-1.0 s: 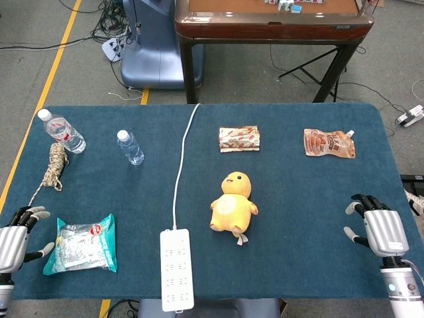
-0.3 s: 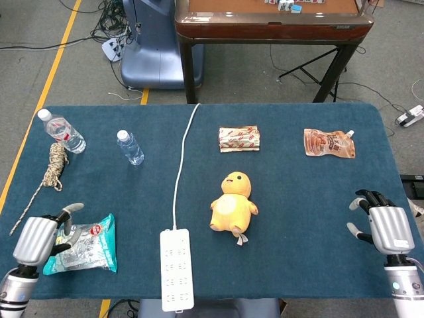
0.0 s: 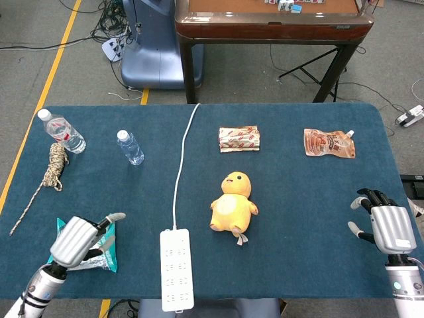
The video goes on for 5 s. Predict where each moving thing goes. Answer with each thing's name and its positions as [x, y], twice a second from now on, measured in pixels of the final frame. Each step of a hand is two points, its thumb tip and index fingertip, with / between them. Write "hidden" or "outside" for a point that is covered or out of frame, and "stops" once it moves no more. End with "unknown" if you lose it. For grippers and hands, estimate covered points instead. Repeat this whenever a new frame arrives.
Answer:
left robot hand: [113, 237]/[125, 215] [150, 256]/[167, 239] [164, 260]/[181, 244] [163, 257]/[180, 242] [161, 256]/[176, 243] [161, 253]/[175, 242] [163, 251]/[176, 241] [161, 249]/[175, 239] [157, 245]/[171, 233] [106, 221]/[117, 203] [55, 223]/[61, 205]
right robot hand: [349, 223]/[352, 207] [346, 222]/[349, 207] [348, 221]/[352, 206] [347, 222]/[350, 207] [343, 223]/[346, 207] [341, 223]/[344, 208] [342, 224]/[345, 209] [343, 224]/[345, 209] [343, 224]/[346, 209] [340, 223]/[343, 208] [338, 220]/[341, 205]

